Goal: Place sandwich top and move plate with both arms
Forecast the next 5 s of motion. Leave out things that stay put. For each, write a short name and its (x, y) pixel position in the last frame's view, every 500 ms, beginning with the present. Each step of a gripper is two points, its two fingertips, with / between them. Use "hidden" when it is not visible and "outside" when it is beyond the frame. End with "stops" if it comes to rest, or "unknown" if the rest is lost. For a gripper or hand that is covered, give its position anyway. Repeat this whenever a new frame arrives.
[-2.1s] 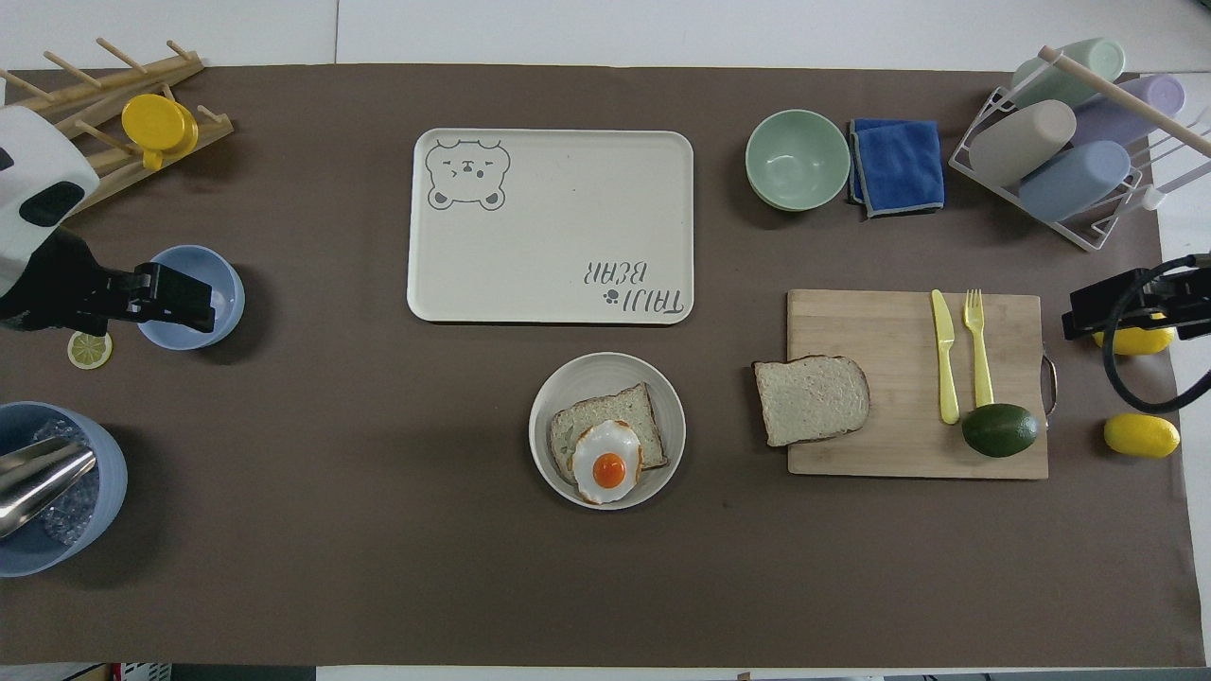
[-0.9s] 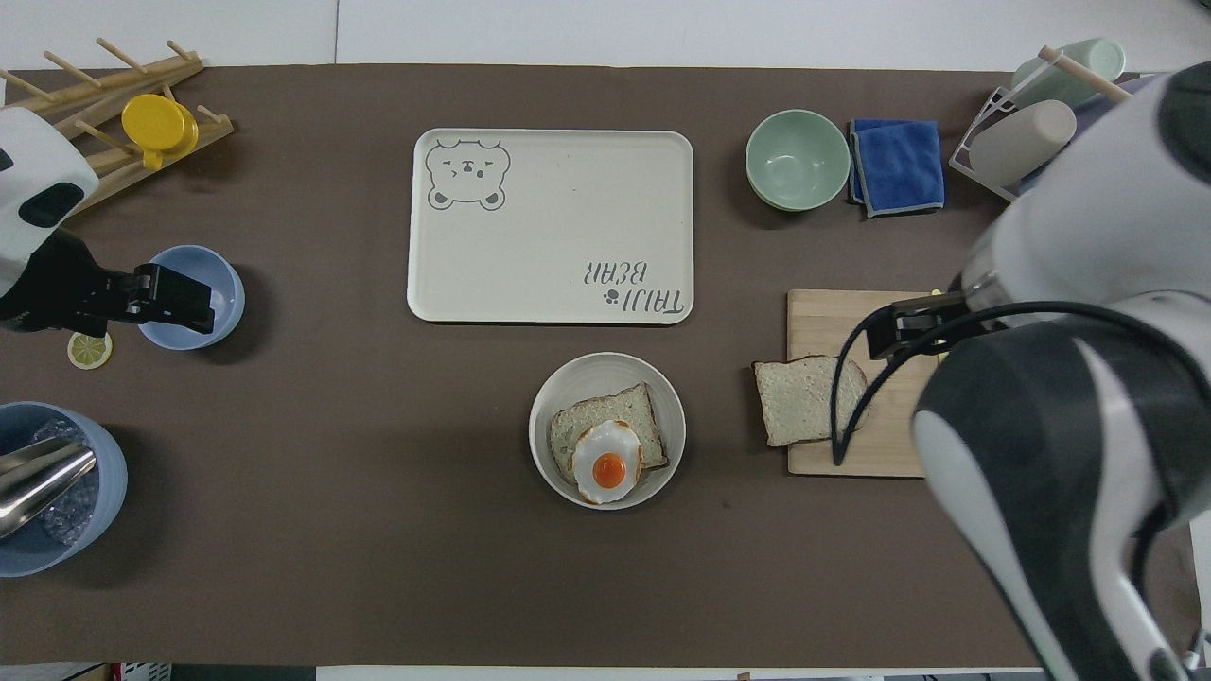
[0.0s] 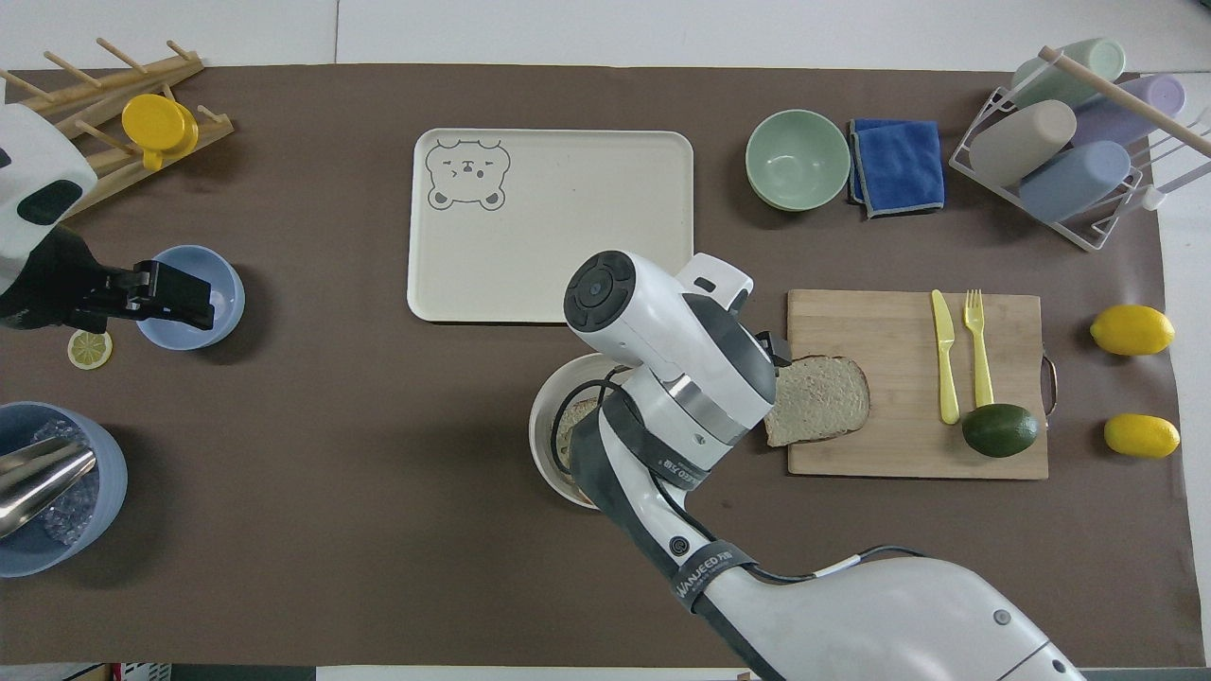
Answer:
plain bread slice: (812, 399) (812, 399) (812, 399) (812, 399) (812, 399) (817, 397) (823, 394) (737, 390) (648, 422) (627, 426) (612, 429)
robot's left gripper: (202, 314)/(100, 319) (200, 313)/(98, 318) (199, 307)/(97, 312) (199, 300)/(97, 306) (199, 296)/(96, 302) (198, 294)/(96, 299) (198, 293)/(96, 299) (181, 285)/(79, 293) (161, 281)/(60, 293) (145, 277)/(45, 292) (146, 281)/(46, 295)
robot's right gripper: (769, 367)/(702, 384) (794, 379)/(729, 397) (802, 389)/(745, 404) (803, 394)/(752, 408) (805, 395)/(754, 409) (813, 398)/(764, 411) (793, 401)/(778, 405) (729, 393)/(723, 395) (628, 433)/(622, 434) (604, 430)/(598, 432) (575, 443)/(569, 444)

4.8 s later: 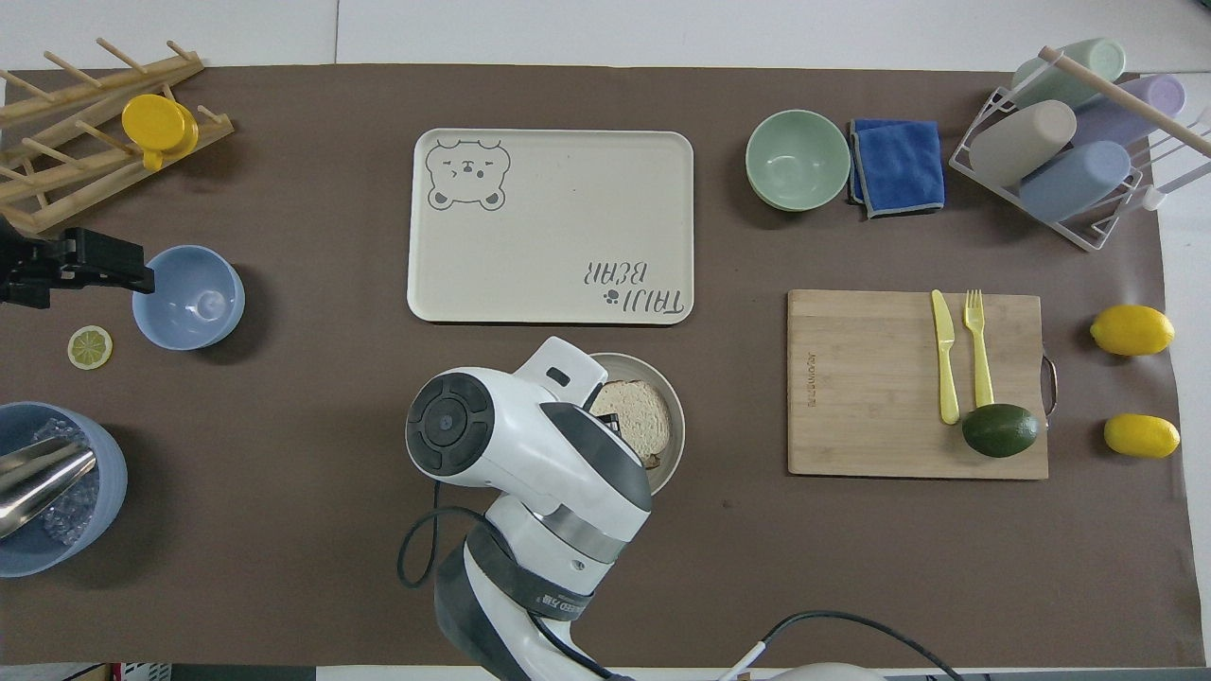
robot's left gripper: (141, 278)/(41, 293) (149, 282)/(49, 296) (167, 283)/(70, 296) (317, 310)/(236, 316) (494, 366)/(422, 371) (522, 393)/(454, 398) (538, 412)/(480, 414) (538, 415)/(492, 417) (533, 417)/(510, 418) (527, 418)/(524, 418) (528, 407)/(525, 407)
robot's right gripper: (584, 438)/(578, 439) (577, 444)/(562, 446) (664, 387)/(589, 394) (962, 344)/(863, 355) (1098, 343)/(994, 351) (1140, 329)/(1037, 326) (1148, 329)/(1044, 326) (1162, 347)/(1058, 342) (1179, 346)/(1074, 339) stops

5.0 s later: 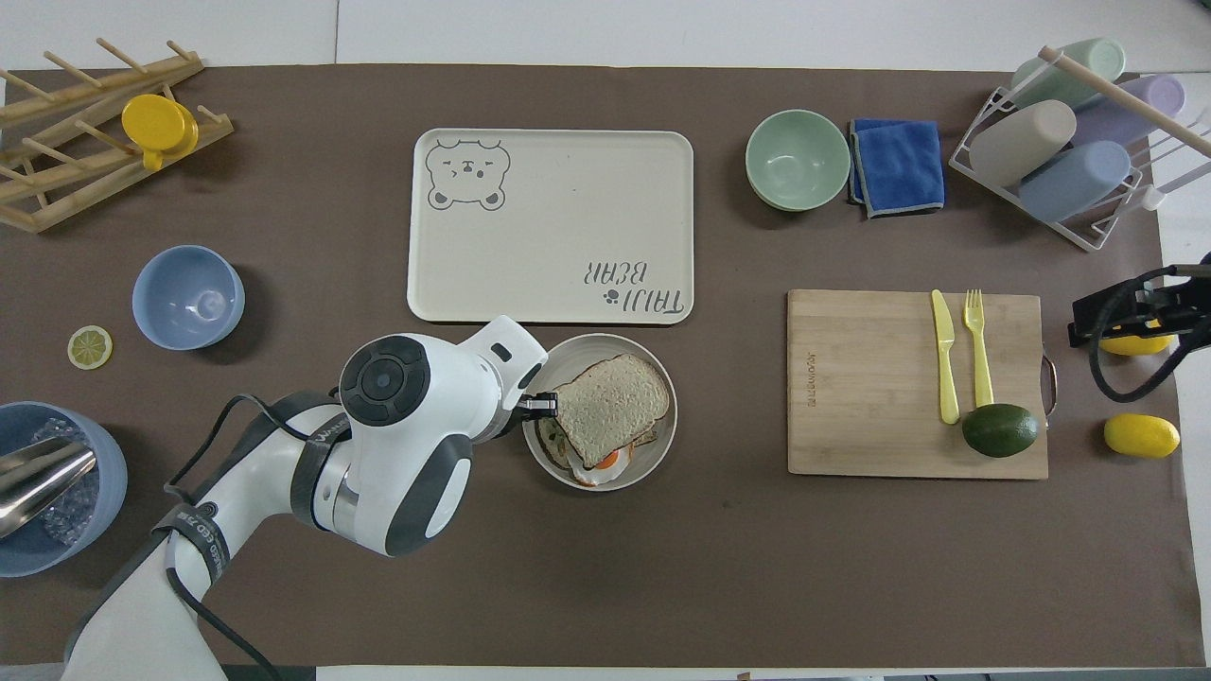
plain bread slice: (607, 407) (576, 335) (547, 251) (551, 214) stops
round white plate: (598, 412) (567, 342) (542, 260) (547, 222) stops
bread slice with egg: (594, 420) (564, 352) (538, 273) (545, 233) stops
fried egg: (600, 446) (570, 377) (544, 297) (550, 258) stops
robot's left gripper: (528, 407)/(524, 407) (497, 361)/(494, 361) (458, 263)/(455, 264) (469, 225)/(466, 226) (477, 216)/(475, 217) (481, 223)/(472, 225) (452, 190)/(392, 204) (280, 180)/(197, 196) (183, 259)/(79, 275) (213, 323)/(112, 336) (194, 319)/(90, 333)

